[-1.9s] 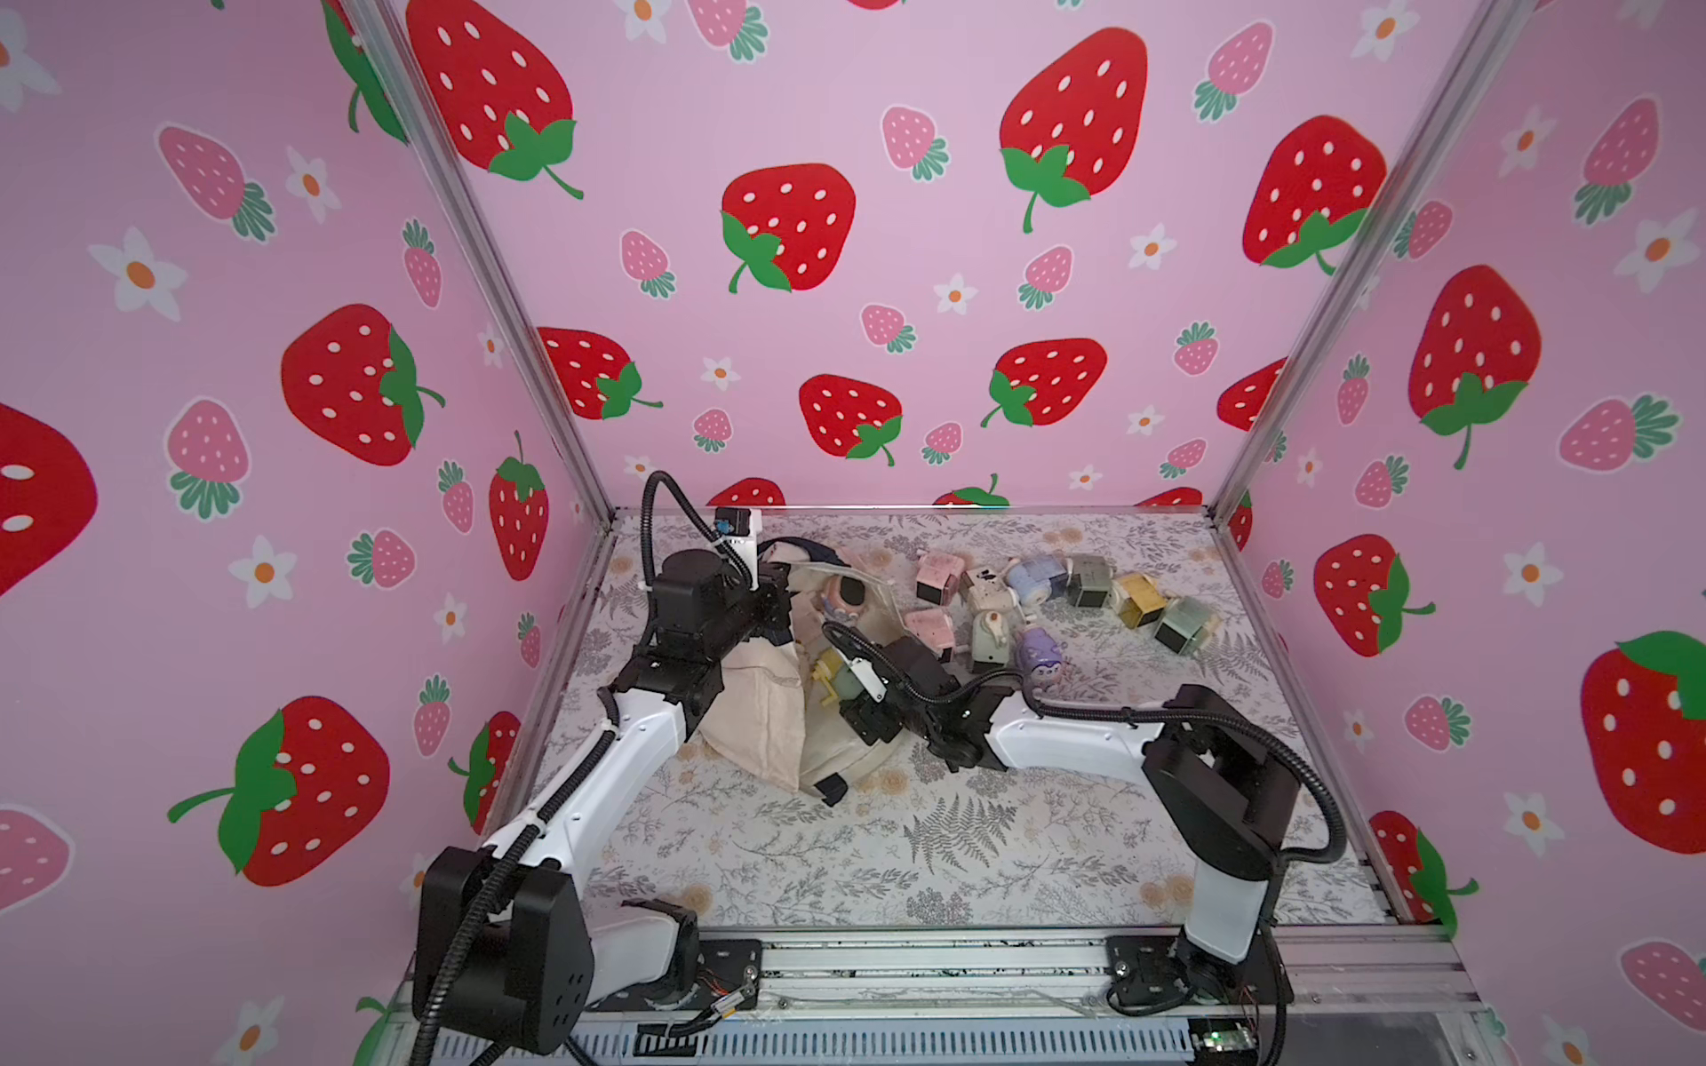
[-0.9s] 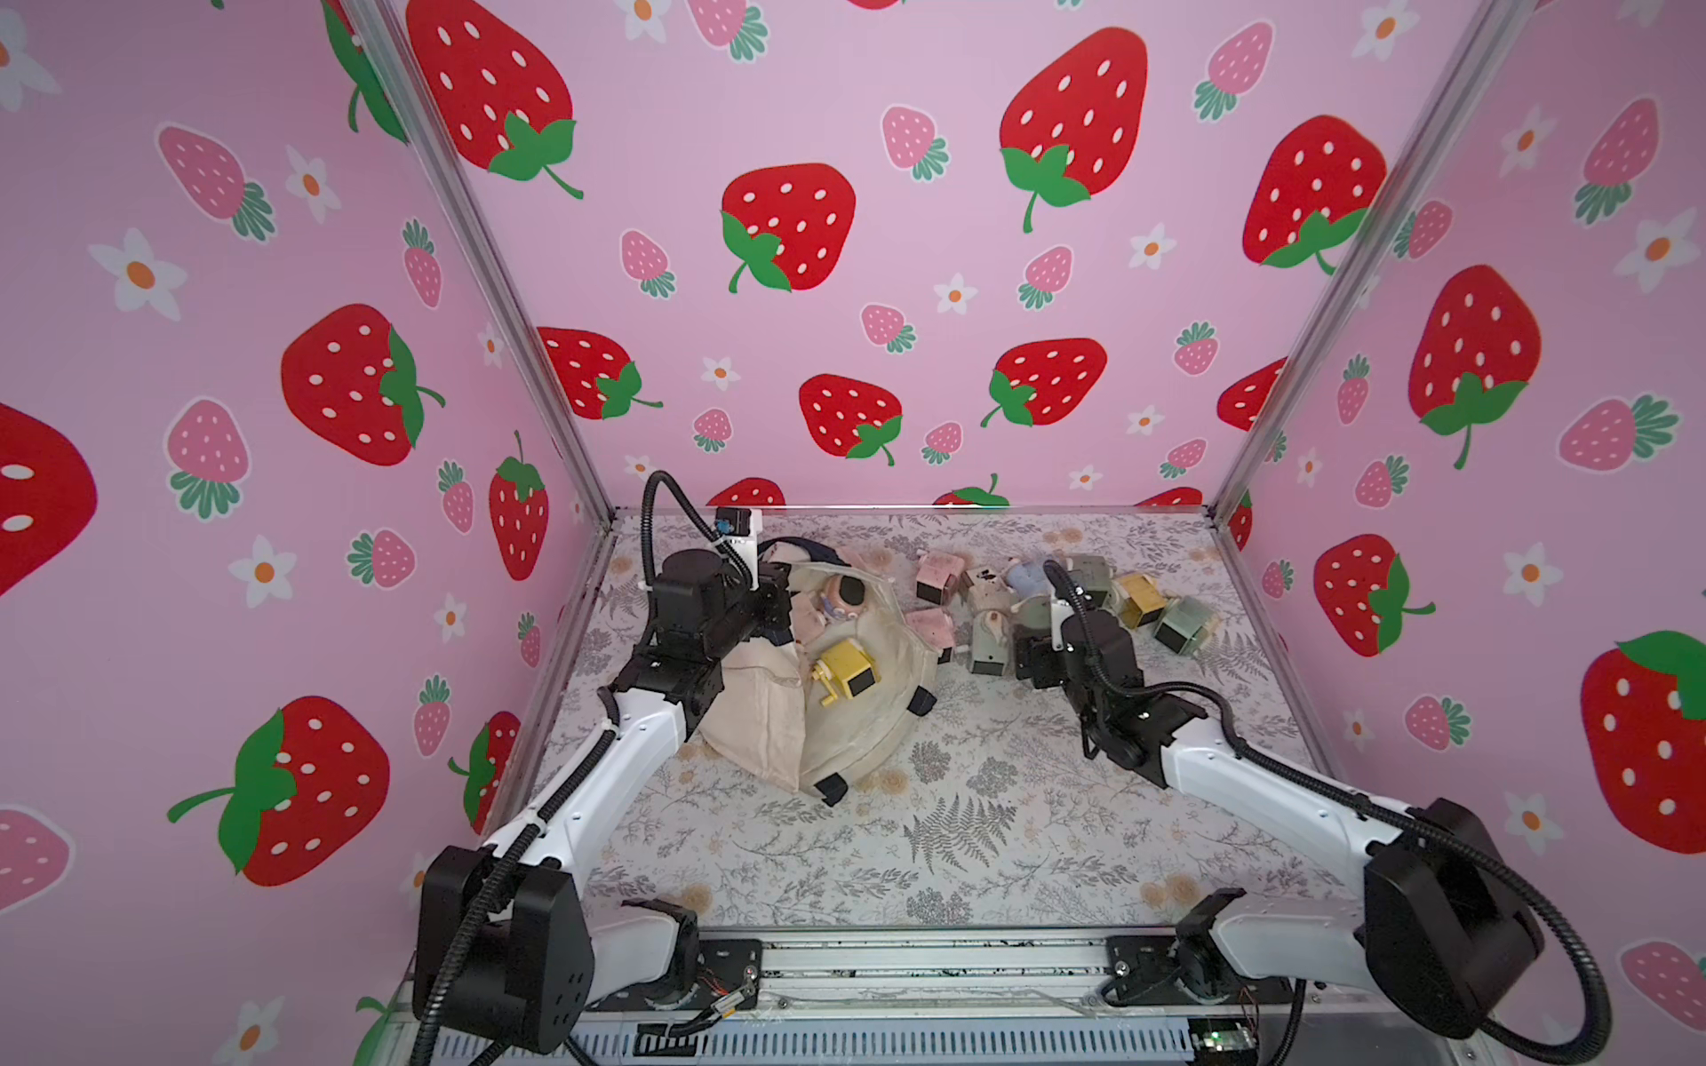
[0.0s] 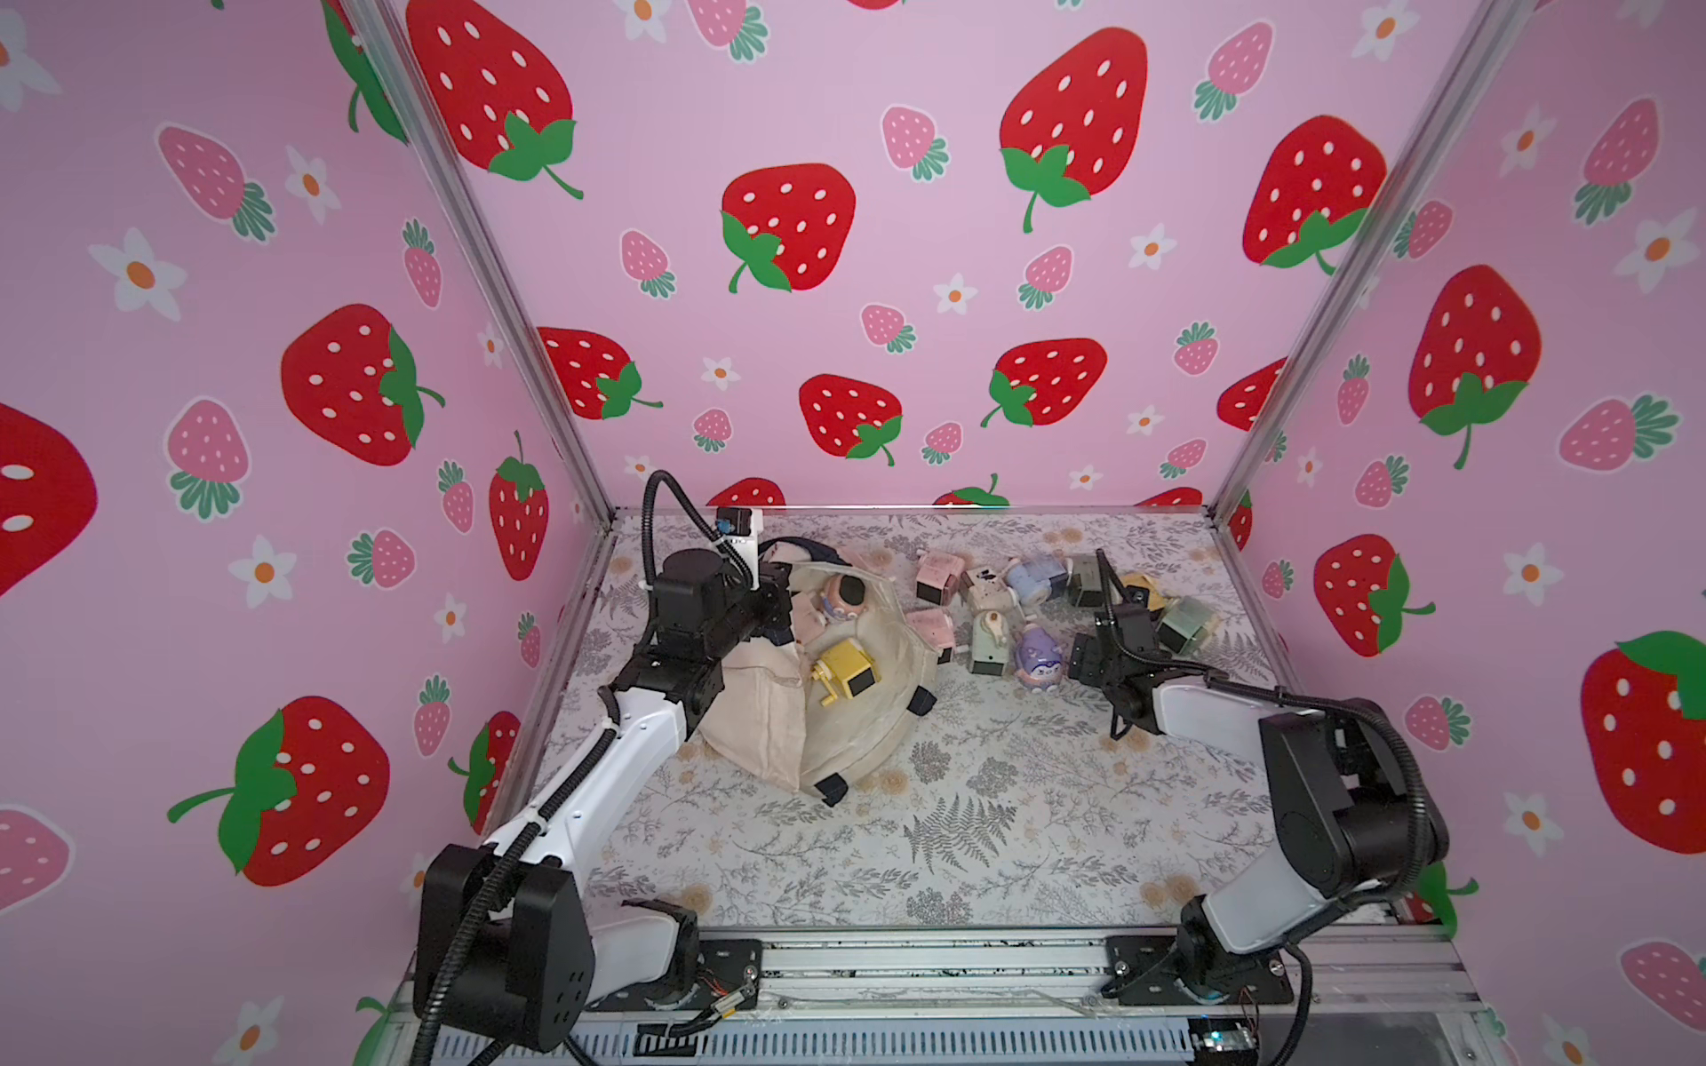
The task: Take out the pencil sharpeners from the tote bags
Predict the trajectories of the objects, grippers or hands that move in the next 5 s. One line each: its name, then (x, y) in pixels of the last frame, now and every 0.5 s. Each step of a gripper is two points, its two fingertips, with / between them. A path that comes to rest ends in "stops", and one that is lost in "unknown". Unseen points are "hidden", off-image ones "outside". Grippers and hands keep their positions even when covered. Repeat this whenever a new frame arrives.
robot's right gripper: (1088, 647)/(1142, 663) (1067, 647)/(1118, 661) (1060, 647)/(1112, 661) (1057, 640)/(1114, 656) (1082, 636)/(1139, 656) (982, 648)/(1038, 639) (845, 680)/(891, 645) (822, 685)/(868, 649) (827, 672)/(866, 644) (833, 674)/(860, 655) (833, 685)/(861, 664)

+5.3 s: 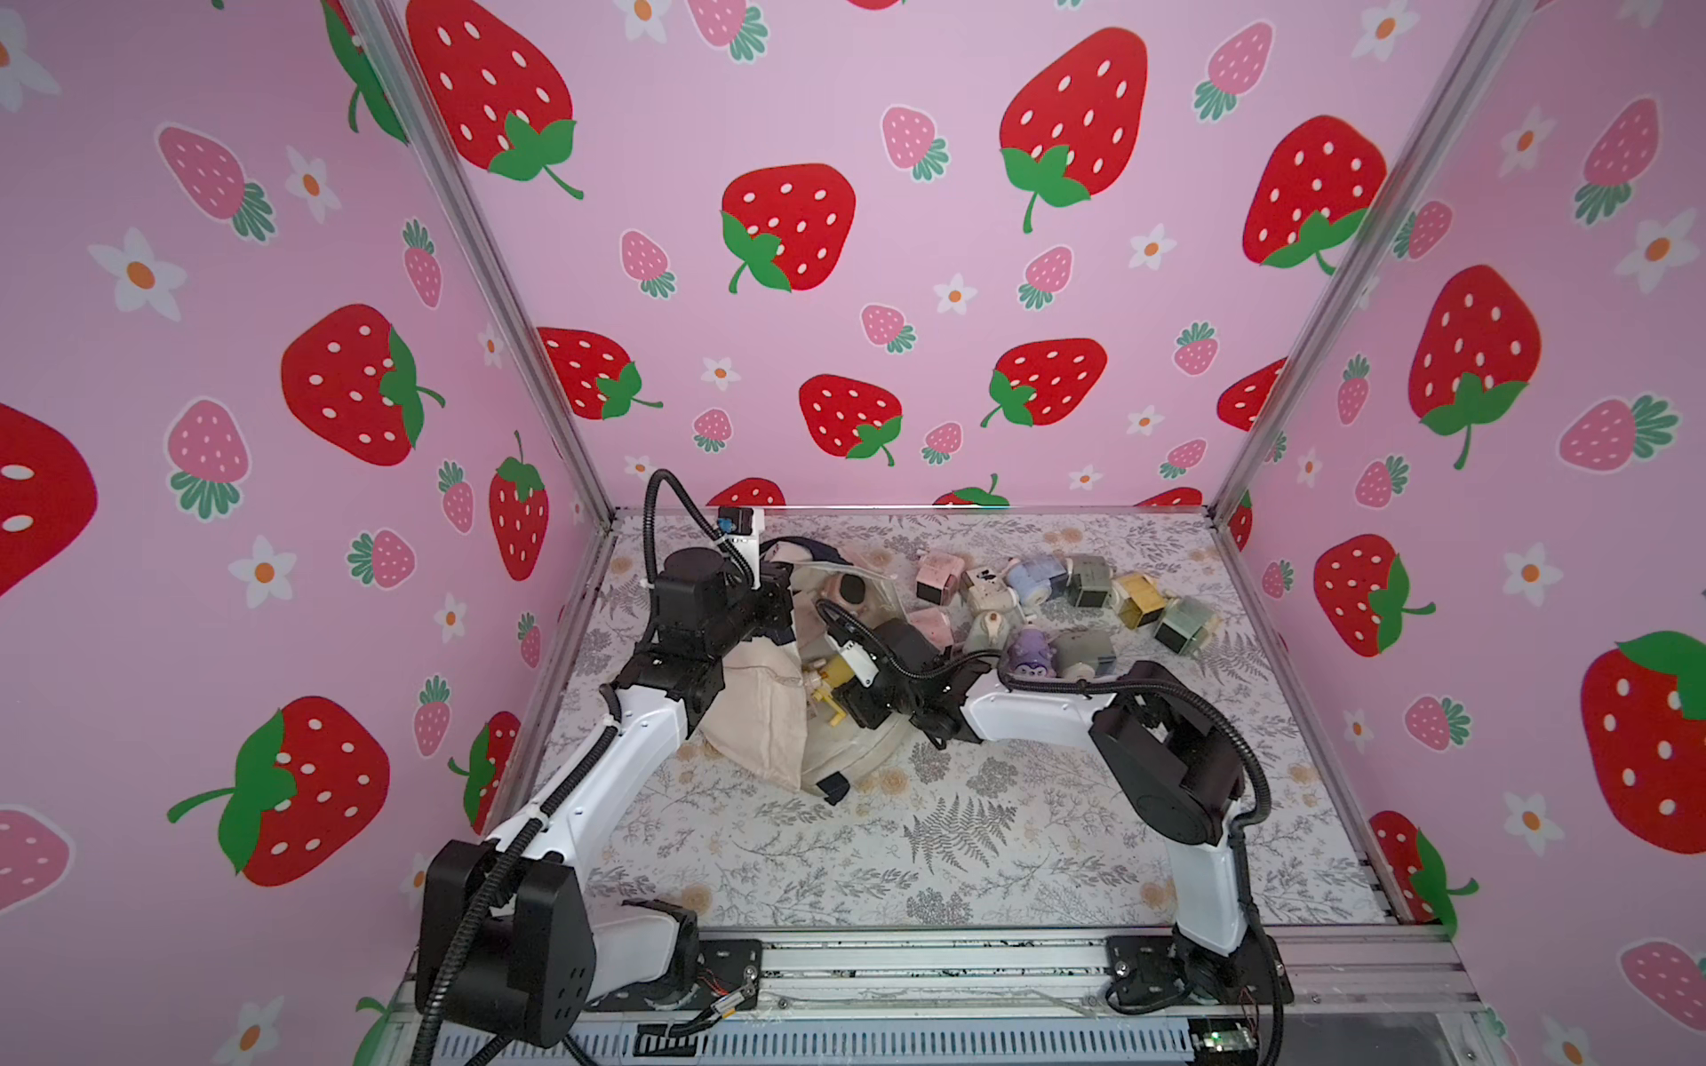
yellow pencil sharpener: (840, 682) (859, 678) (896, 673) (1007, 664) (1118, 656) hidden hidden hidden hidden (1138, 677) (1138, 677)
robot's right gripper: (833, 693)/(861, 670) (845, 684)/(874, 657) (883, 679)/(913, 651) (967, 657)/(1005, 639) (1132, 648)/(1174, 661) (1155, 675)/(1193, 694) (1132, 667)/(1169, 684) (1123, 659)/(1171, 680) (1116, 655)/(1165, 675) (1024, 641)/(1072, 642) (918, 681)/(960, 660)

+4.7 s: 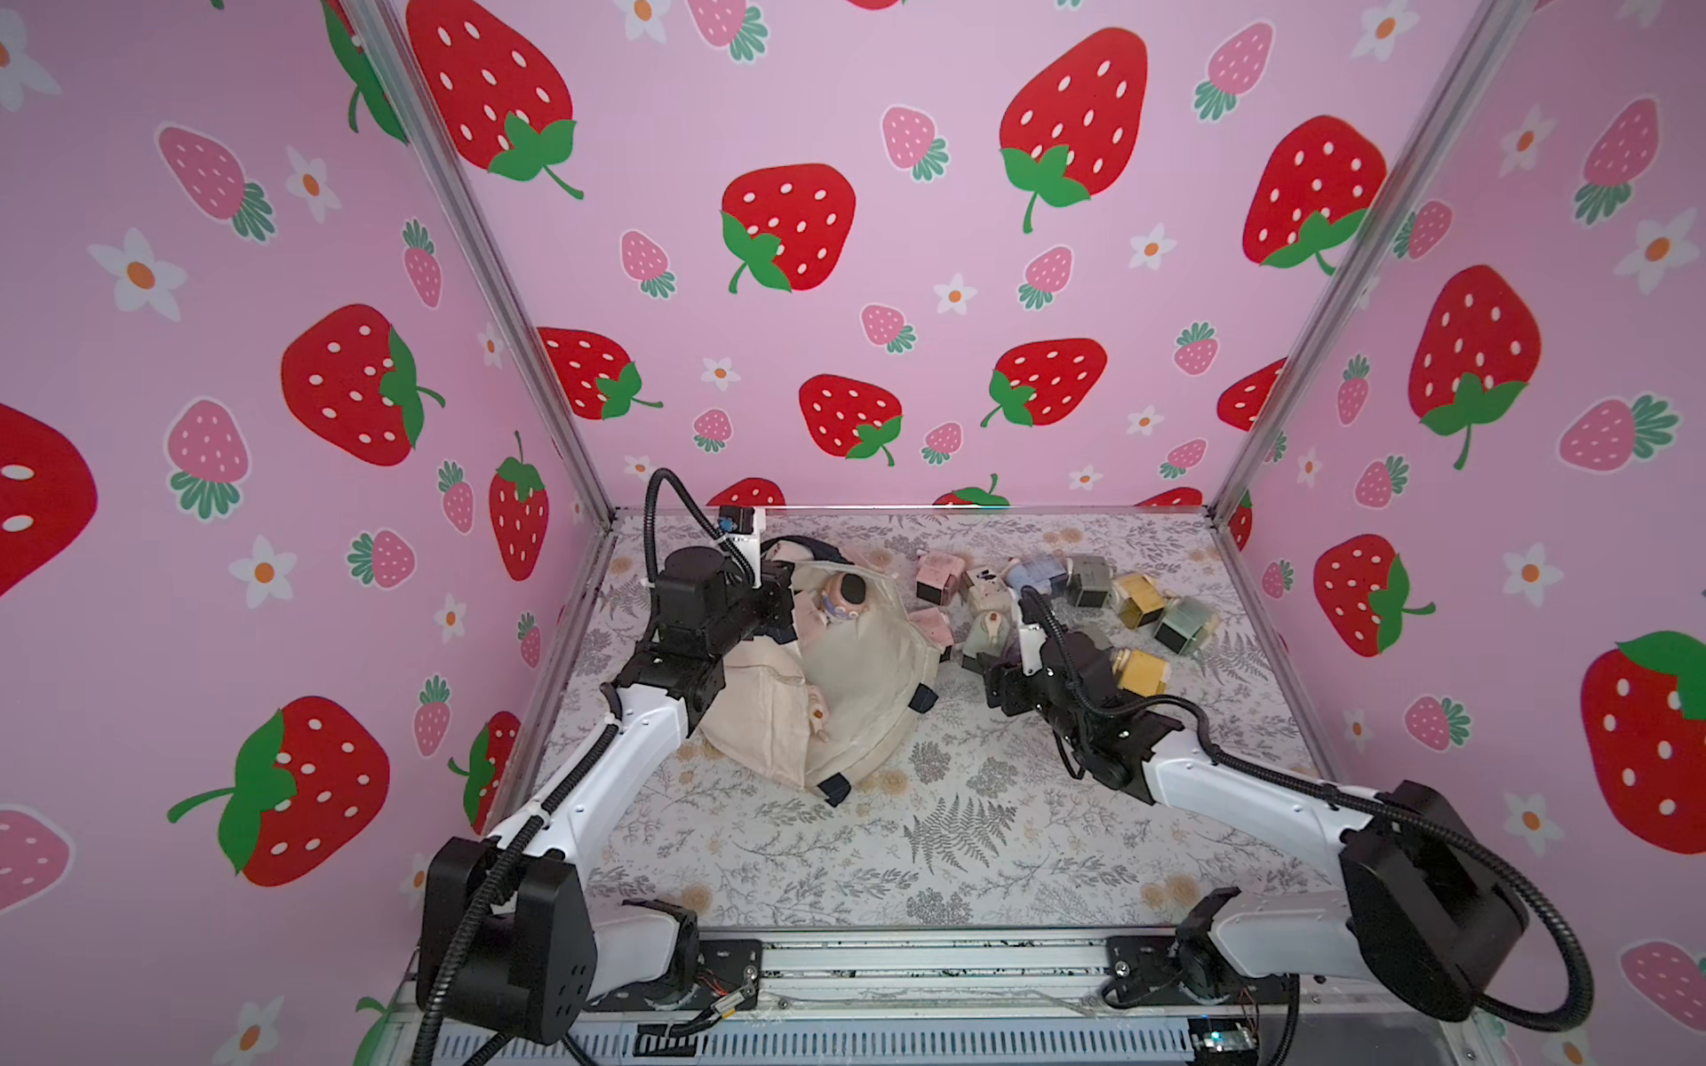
rounded pink pencil sharpener: (808, 706) (808, 706) hidden hidden hidden hidden hidden hidden (802, 701) (829, 709) (890, 696)
robot's right gripper: (979, 655)/(1026, 646) (885, 696)/(922, 669) (821, 707)/(854, 677) (789, 742)/(821, 703) (762, 735)/(797, 692) (763, 720)/(788, 692) (786, 727)/(809, 699) (769, 724)/(796, 692) (778, 722)/(798, 698) (815, 737)/(834, 710) (879, 712)/(905, 683)

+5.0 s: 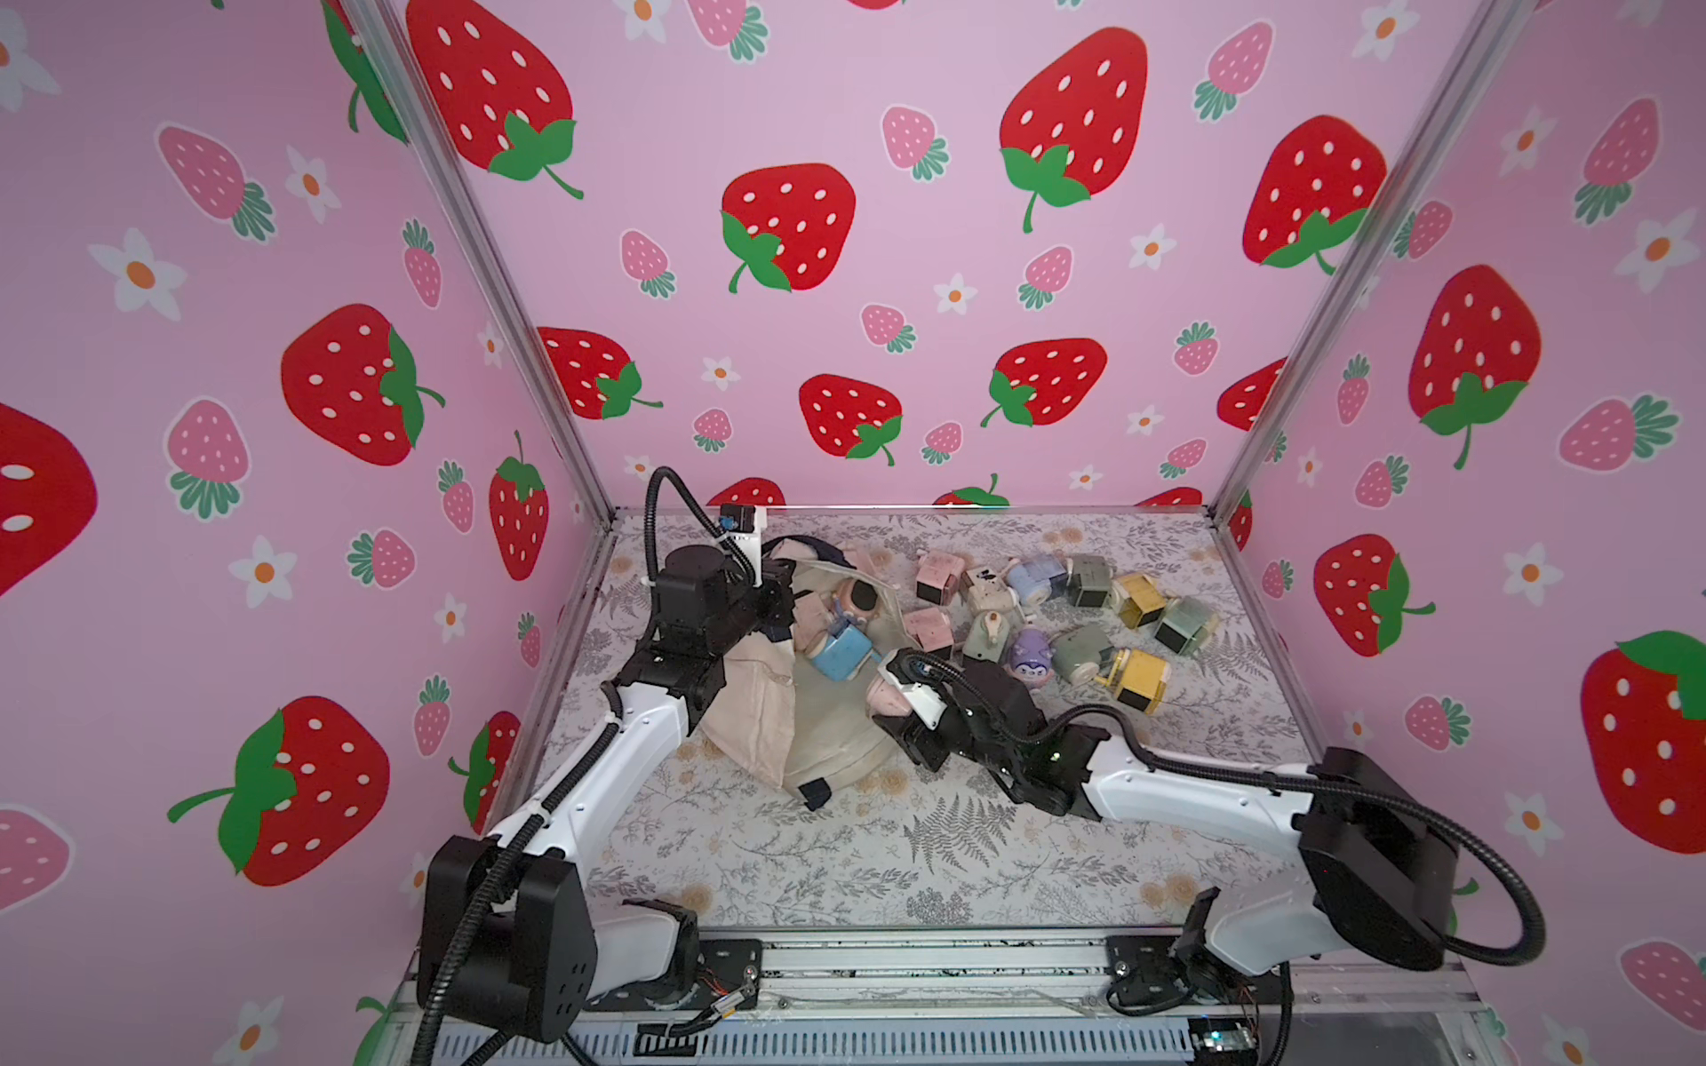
rounded pink pencil sharpener: (890, 696) (1066, 637) hidden hidden hidden hidden hidden (1191, 698) stops
robot's right gripper: (879, 712)/(905, 683) (1052, 646)/(1090, 644) (1188, 669)/(1227, 690) (1208, 688)/(1243, 714) (1187, 694)/(1219, 718) (1179, 691)/(1216, 718) (1148, 656)/(1193, 679) (1029, 603)/(1089, 599) (1033, 592)/(1104, 584) (963, 608)/(1017, 589) (865, 676)/(899, 639)

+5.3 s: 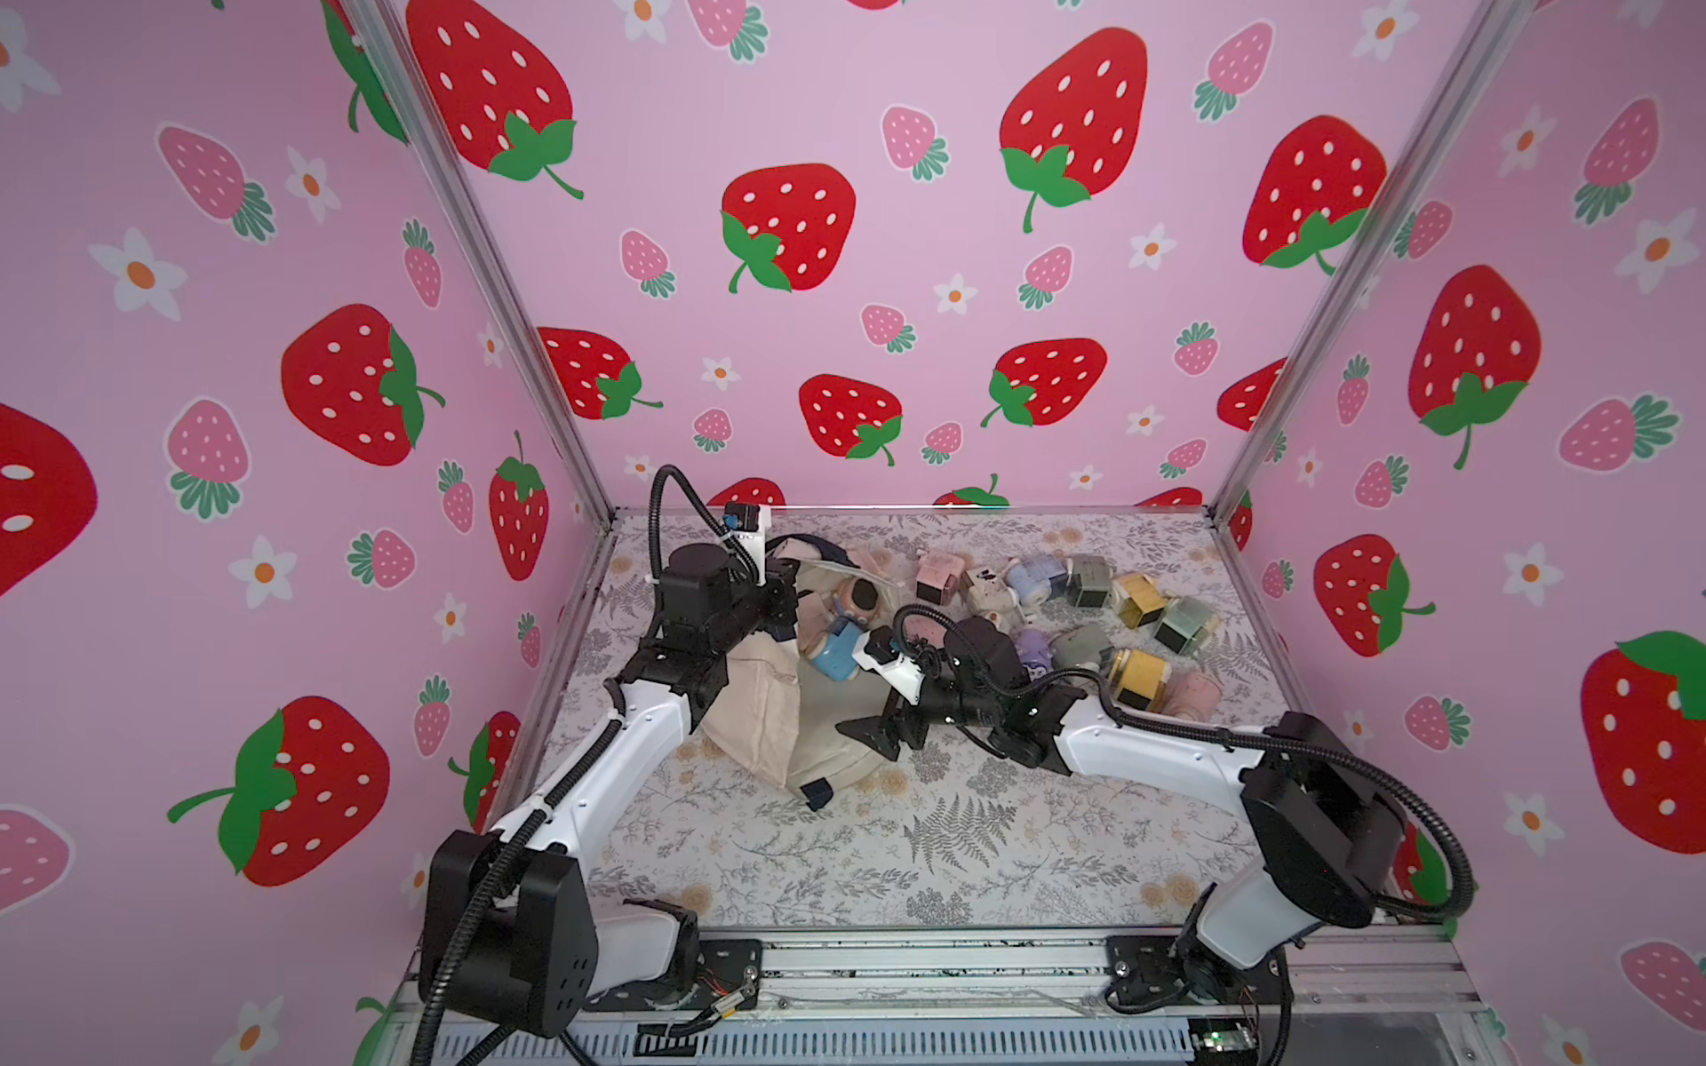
blue pencil sharpener: (842, 650) (842, 650) (842, 650) (837, 654) (832, 657) (829, 660) (827, 676) (833, 705) (873, 705) (891, 701) (903, 698)
robot's left gripper: (797, 560)/(797, 560) (797, 560)/(797, 560) (797, 560)/(797, 560) (796, 560)/(796, 560) (795, 560)/(795, 560) (795, 559)/(795, 559) (796, 560)/(796, 560) (795, 559)/(795, 559) (741, 557)/(741, 557) (718, 562)/(718, 562) (720, 561)/(720, 561)
robot's right gripper: (839, 722)/(862, 670) (822, 733)/(840, 677) (812, 718)/(845, 667) (820, 681)/(859, 635) (819, 668)/(859, 625) (820, 676)/(856, 638) (815, 695)/(848, 654) (819, 735)/(844, 687) (859, 738)/(887, 684) (907, 724)/(948, 681) (912, 719)/(955, 684)

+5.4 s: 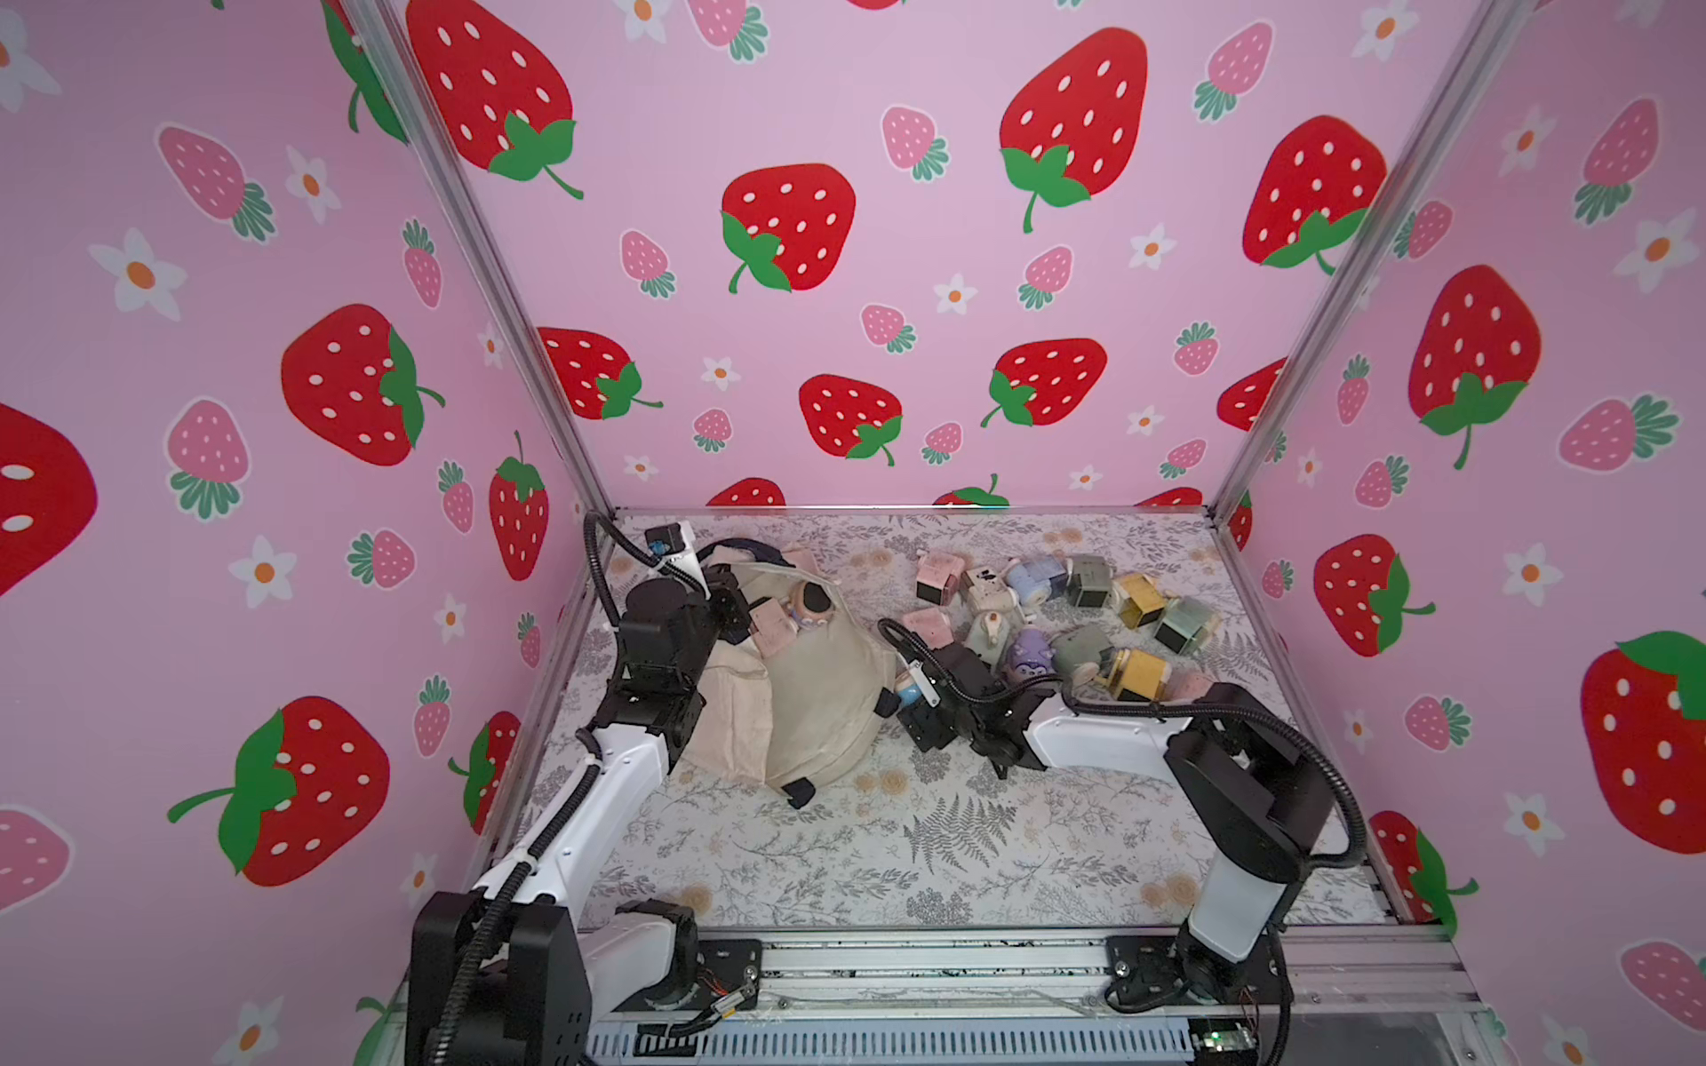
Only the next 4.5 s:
robot's left gripper: (725, 561)/(725, 561) (729, 561)/(729, 561) (731, 560)/(731, 560) (732, 560)/(732, 560) (747, 561)/(747, 561) stops
robot's right gripper: (906, 708)/(950, 678) (903, 706)/(948, 680) (902, 703)/(953, 673) (907, 672)/(959, 638) (810, 702)/(852, 658) (762, 713)/(800, 677) (716, 744)/(742, 698) (771, 688)/(809, 650) (758, 650)/(798, 619) (742, 627)/(785, 600)

